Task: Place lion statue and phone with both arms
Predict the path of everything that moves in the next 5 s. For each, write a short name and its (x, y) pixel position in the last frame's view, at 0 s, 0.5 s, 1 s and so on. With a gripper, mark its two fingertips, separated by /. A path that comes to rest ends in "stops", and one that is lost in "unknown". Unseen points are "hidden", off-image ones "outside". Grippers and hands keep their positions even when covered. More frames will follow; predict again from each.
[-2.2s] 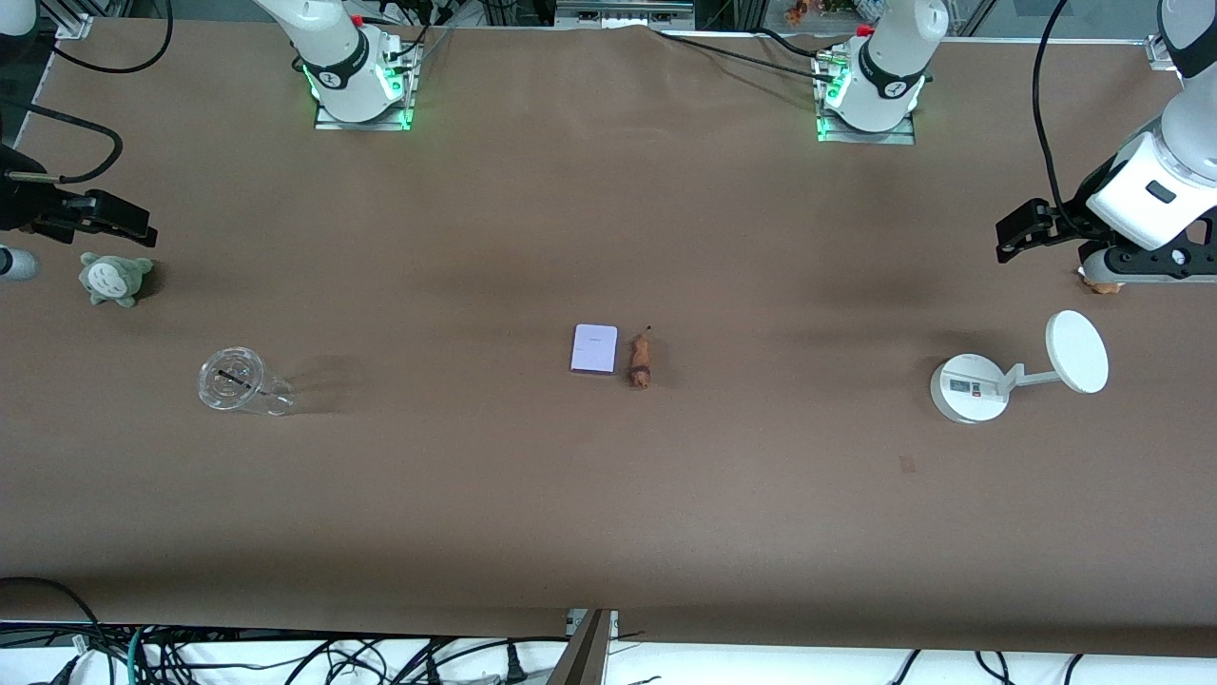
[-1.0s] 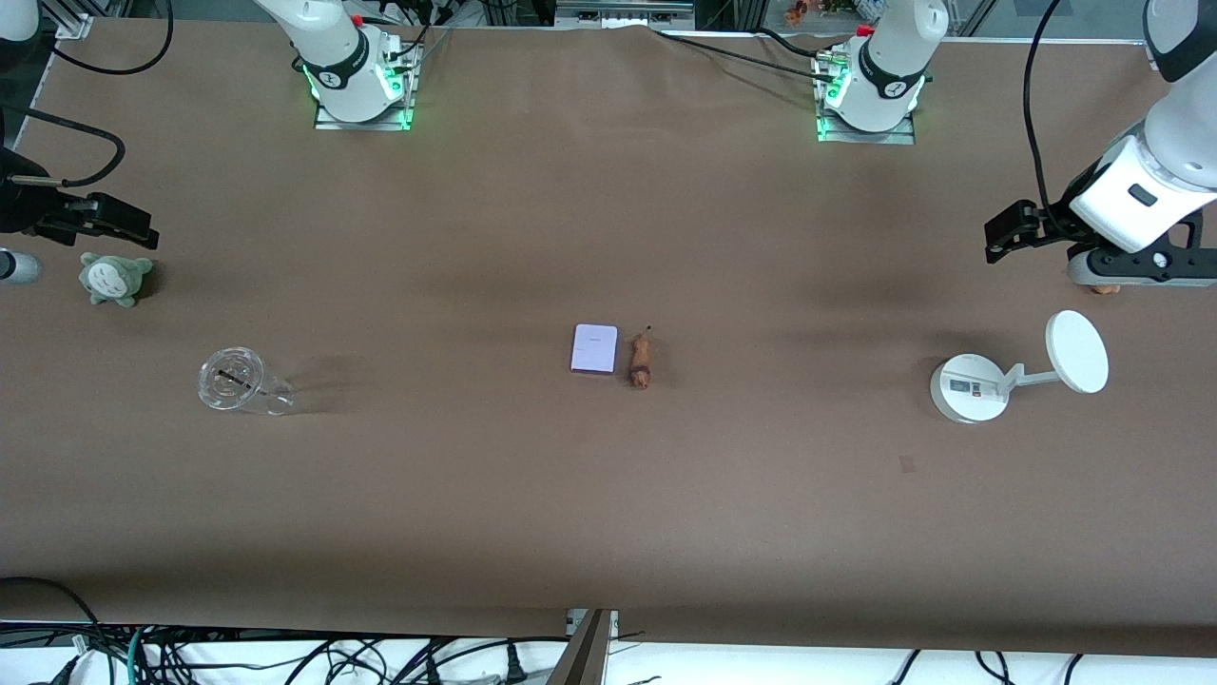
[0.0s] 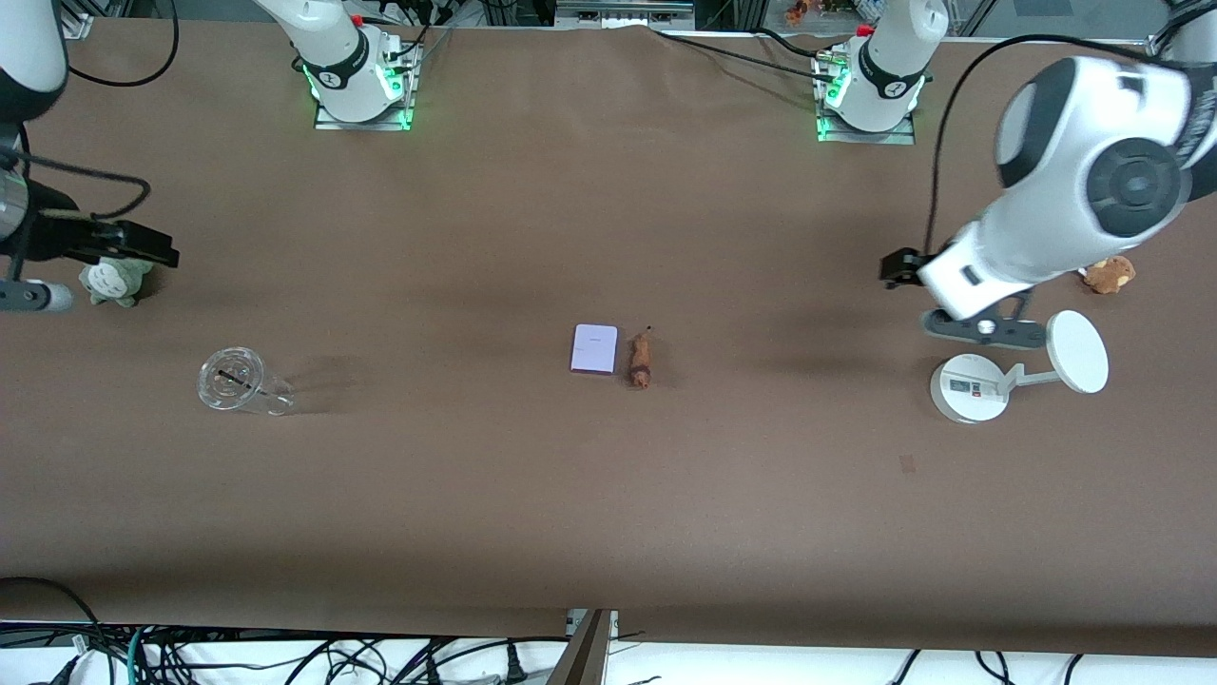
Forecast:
brown lion statue: (641, 360) (641, 360) (641, 360) (644, 360) (667, 362) (691, 365) (713, 367) hidden hidden hidden hidden
robot's left gripper: (891, 282)/(957, 292) (765, 322)/(824, 340) (636, 341)/(689, 352) (610, 350)/(659, 360) (619, 357)/(649, 364) (631, 368)/(648, 372) (711, 367)/(731, 367) (833, 390)/(853, 392) (889, 404)/(909, 405) (893, 402)/(912, 404) (892, 401)/(935, 403)
robot's right gripper: (103, 258)/(174, 261) (126, 276)/(194, 278) (160, 298)/(226, 298) (222, 327)/(283, 327) (306, 355)/(365, 358) (352, 361)/(409, 365) (429, 365)/(483, 373) (516, 356)/(566, 367) (562, 338)/(610, 347) stops

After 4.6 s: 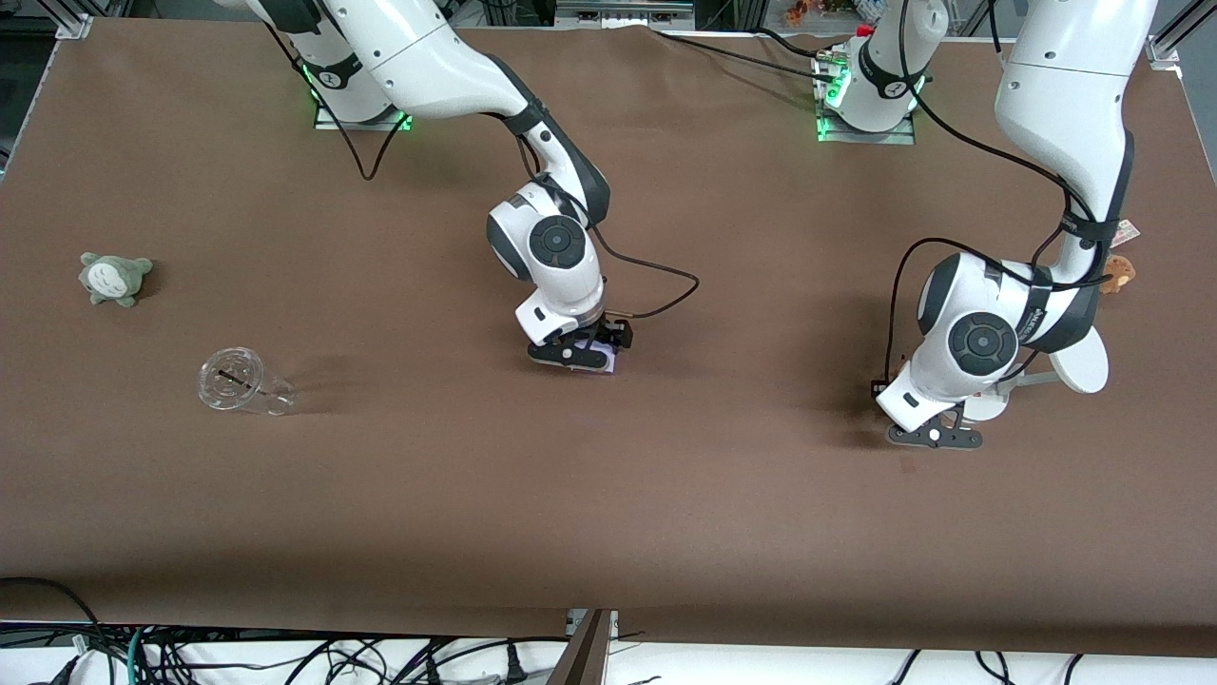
lavender folded phone: (593, 348) (593, 348) (592, 349) (538, 383) (481, 415) (374, 410) (356, 406) stops
robot's left gripper: (893, 402)/(912, 403) (897, 396)/(951, 398) (920, 374)/(987, 374) (993, 289)/(1074, 289) (1007, 224)/(1087, 229) (994, 231)/(1072, 237) stops
robot's right gripper: (568, 342)/(615, 349) (570, 345)/(618, 351) (572, 346)/(619, 352) (573, 360)/(615, 364) (456, 415)/(502, 415) (340, 414)/(385, 412) (333, 401)/(375, 401) (338, 399)/(379, 400) (327, 409)/(376, 409) (243, 417)/(300, 417) (143, 362)/(209, 363)

